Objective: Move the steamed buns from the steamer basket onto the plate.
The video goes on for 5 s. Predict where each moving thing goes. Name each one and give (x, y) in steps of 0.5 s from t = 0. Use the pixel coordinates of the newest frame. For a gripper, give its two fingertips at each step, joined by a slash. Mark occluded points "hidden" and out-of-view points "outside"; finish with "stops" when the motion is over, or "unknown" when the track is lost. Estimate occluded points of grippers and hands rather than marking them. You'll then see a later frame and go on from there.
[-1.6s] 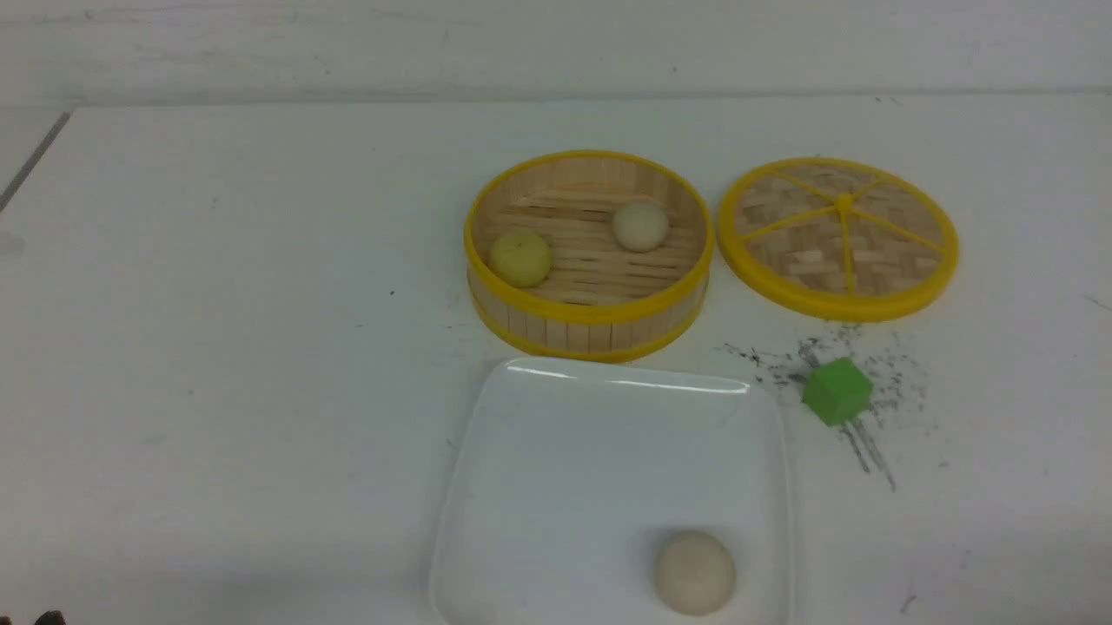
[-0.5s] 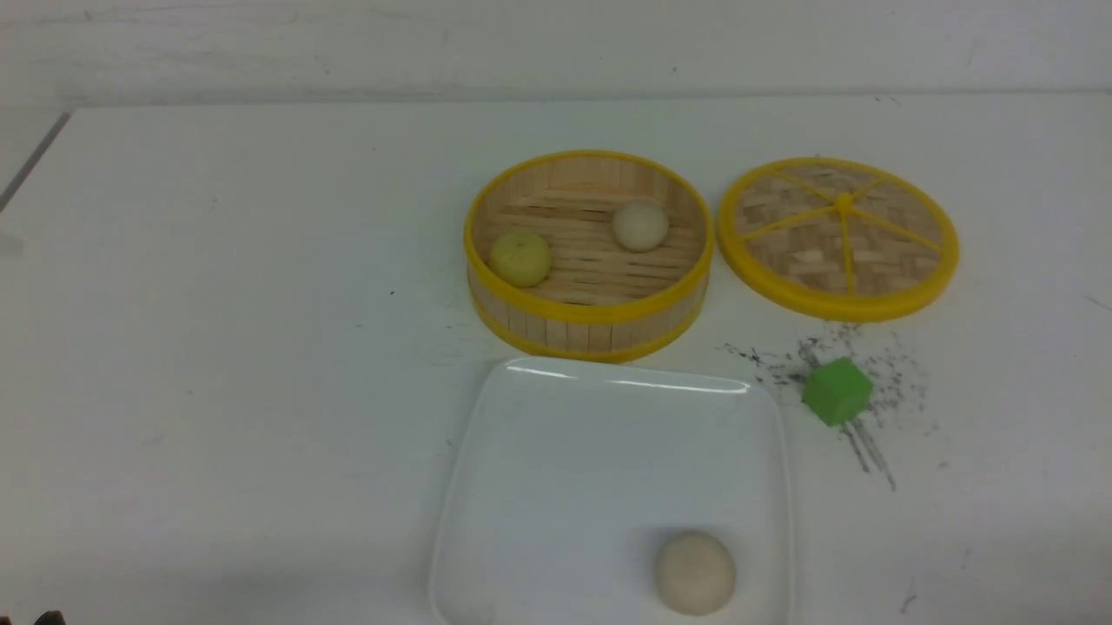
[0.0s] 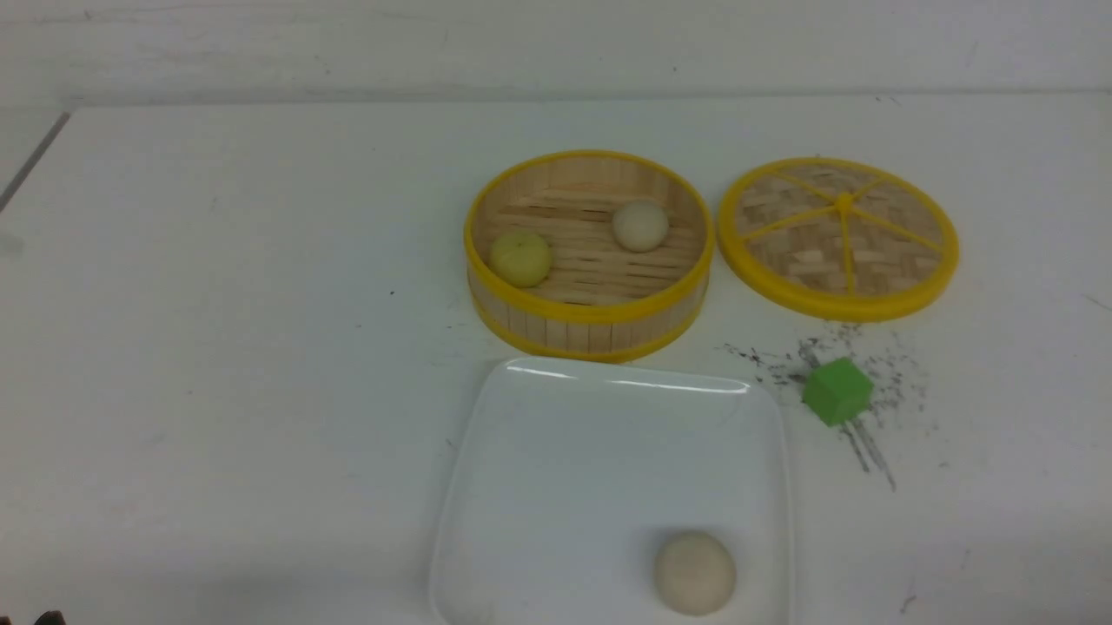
robot's left gripper: outside outside outside outside outside outside outside outside/(5, 305) (14, 369)/(65, 367) stops
robot's right gripper: outside outside outside outside outside outside (1098, 88)/outside (860, 97)/(876, 83) (723, 168)/(736, 152) (677, 218)/(688, 203) (654, 208)/(663, 190)

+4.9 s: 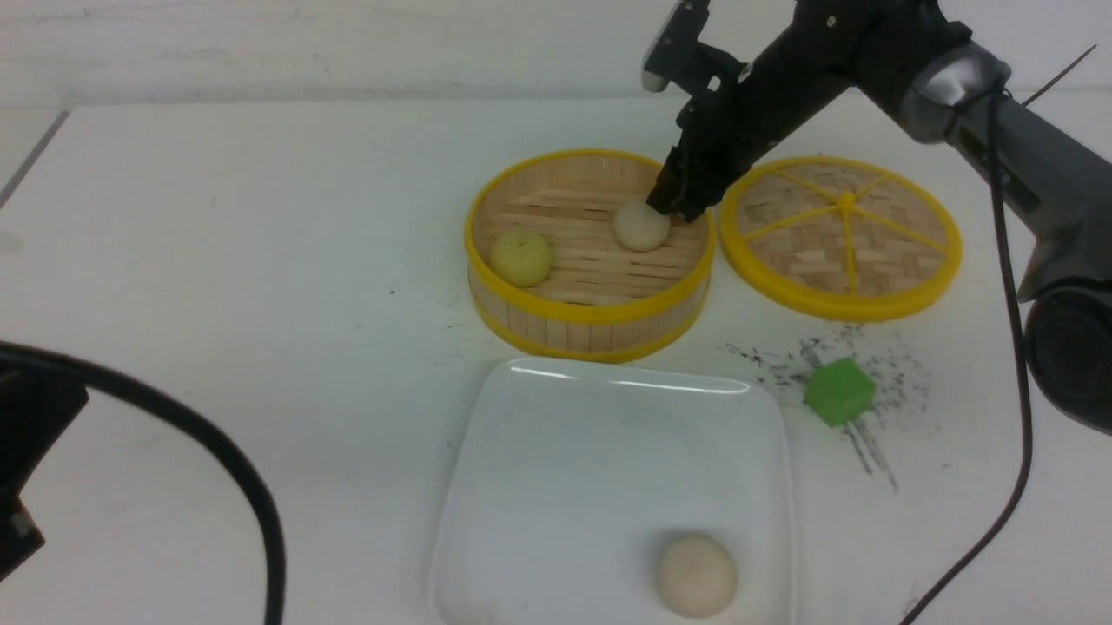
white steamed bun: (639, 226) (640, 223) (641, 220) (718, 42) (739, 62) (758, 253) (743, 426) (717, 465) (712, 480) (712, 506) (712, 509)
robot's left gripper: (16, 372)/(68, 372) (18, 372)/(69, 373) (16, 370)/(68, 371) (13, 366)/(65, 366) (2, 345)/(54, 344) outside/(49, 336) (7, 346)/(59, 344) (26, 360)/(76, 359) (30, 364)/(80, 363) (35, 370)/(85, 369) (39, 373)/(88, 373)
robot's right gripper: (656, 205)/(666, 187) (639, 218)/(649, 201) (640, 218)/(641, 218) (726, 30)/(727, 30) (730, 24)/(732, 23) (762, 221)/(764, 220) (746, 414)/(747, 413) (720, 453)/(721, 452) (707, 465)/(723, 450) (708, 304)/(743, 265) (1037, 6)/outside

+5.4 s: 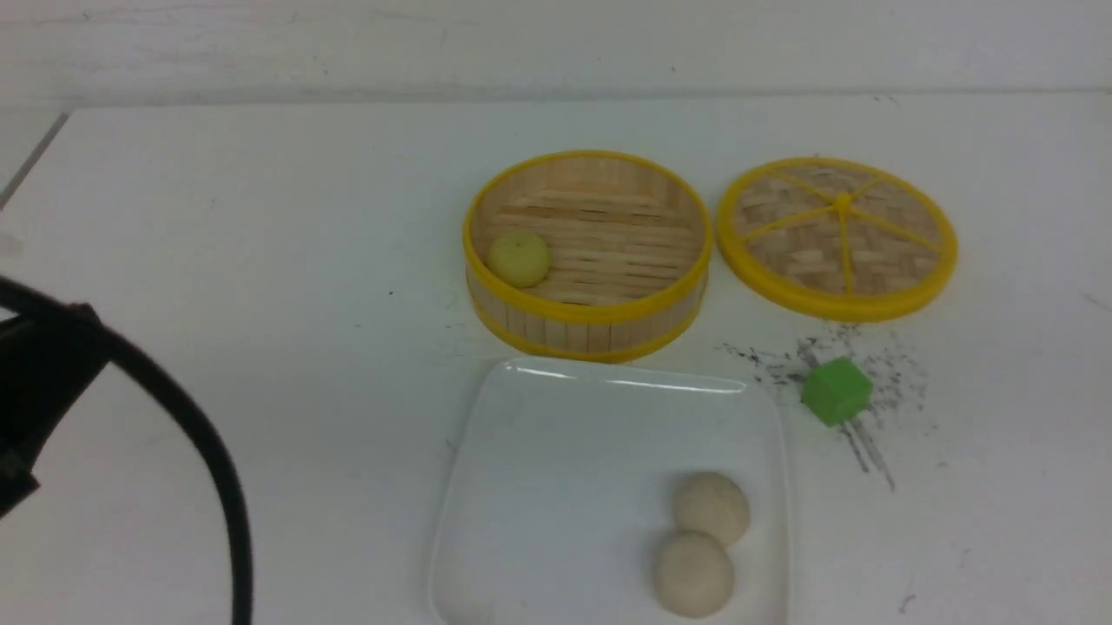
yellow steamed bun: (520, 257) (520, 257) (520, 257) (520, 257) (520, 257) (520, 257) (520, 258) (521, 258) (520, 197) (489, 148) (535, 328)
robot's left gripper: (51, 326)/(96, 321) (222, 188)/(257, 195) (328, 178)/(354, 182) (334, 117)/(356, 124) (474, 194)/(492, 208) (506, 245)/(523, 260) (504, 227)/(521, 243) (517, 243)/(531, 255) (530, 217)/(530, 218) (464, 101)/(465, 102) (555, 275)/(557, 276)

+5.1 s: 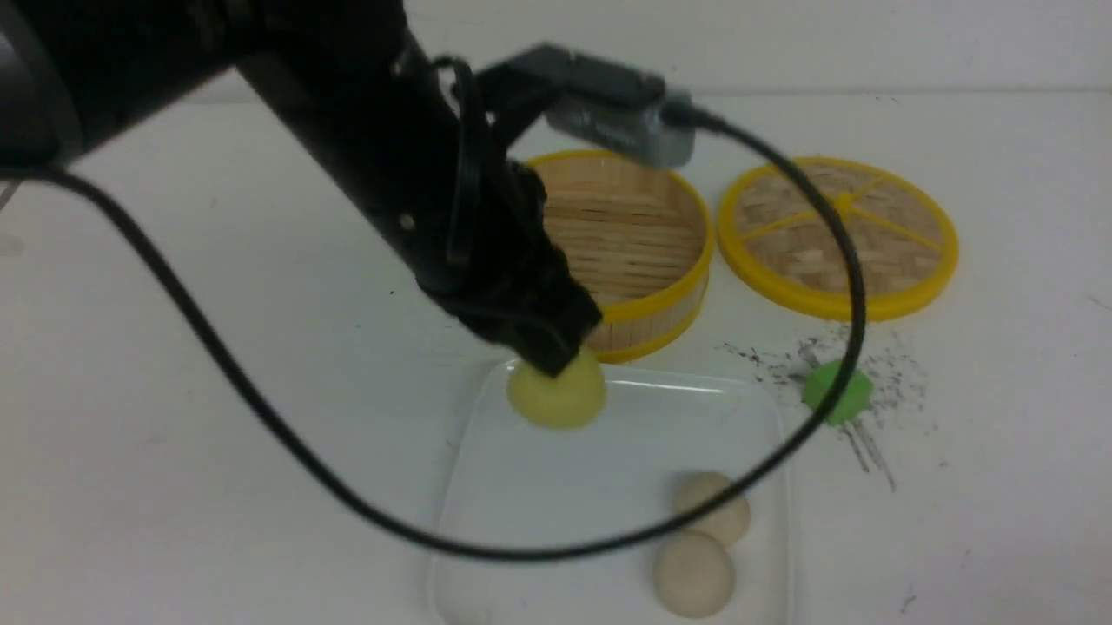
yellow steamed bun: (556, 385) (539, 578) (553, 576) (557, 586) (557, 597) stops
robot's left gripper: (558, 365)/(559, 366) (546, 558)/(548, 559) (545, 552)/(548, 554) (517, 505)/(574, 542) (459, 137)/(504, 166) outside outside outside outside outside outside

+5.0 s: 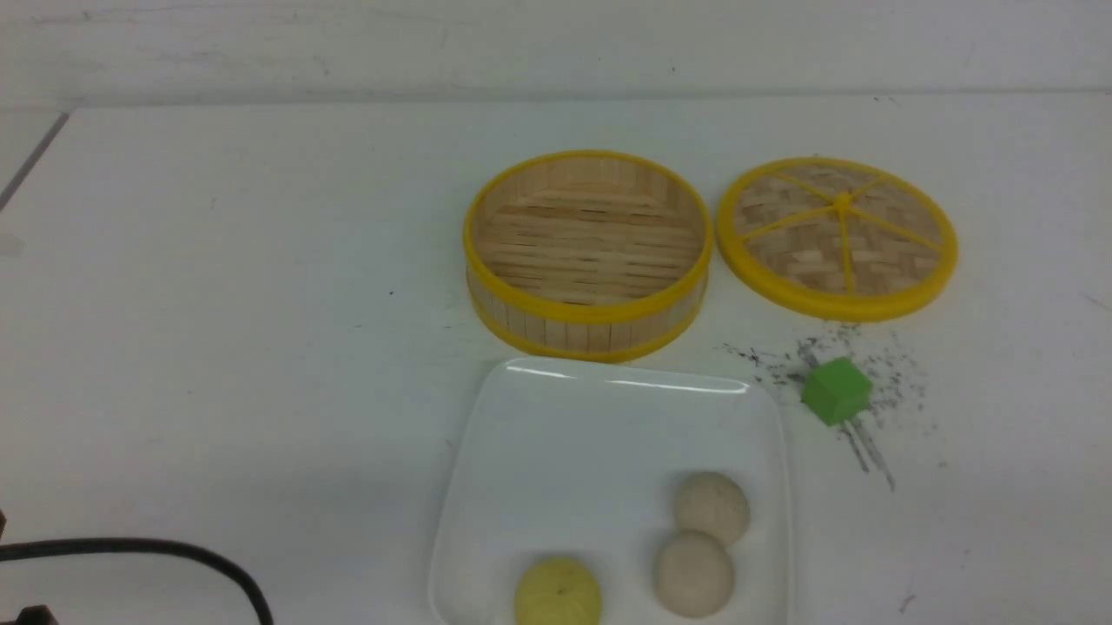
robot's left gripper: outside outside outside outside outside outside outside outside outside outside outside/(4, 475)

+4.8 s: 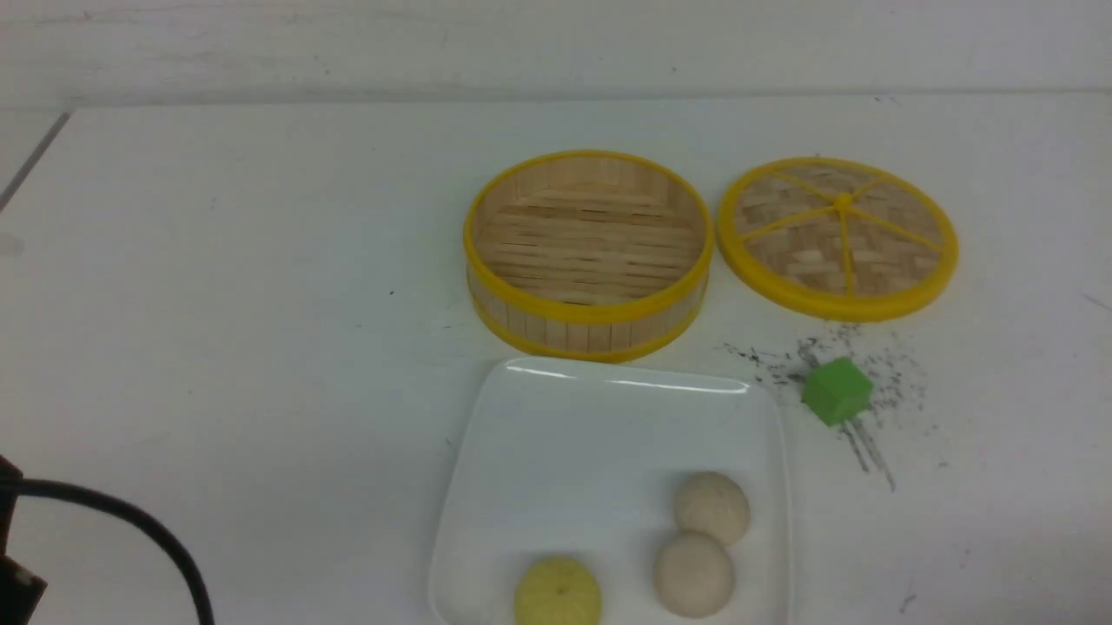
robot's left gripper: outside (19, 555)/(72, 562) outside outside outside outside outside stops

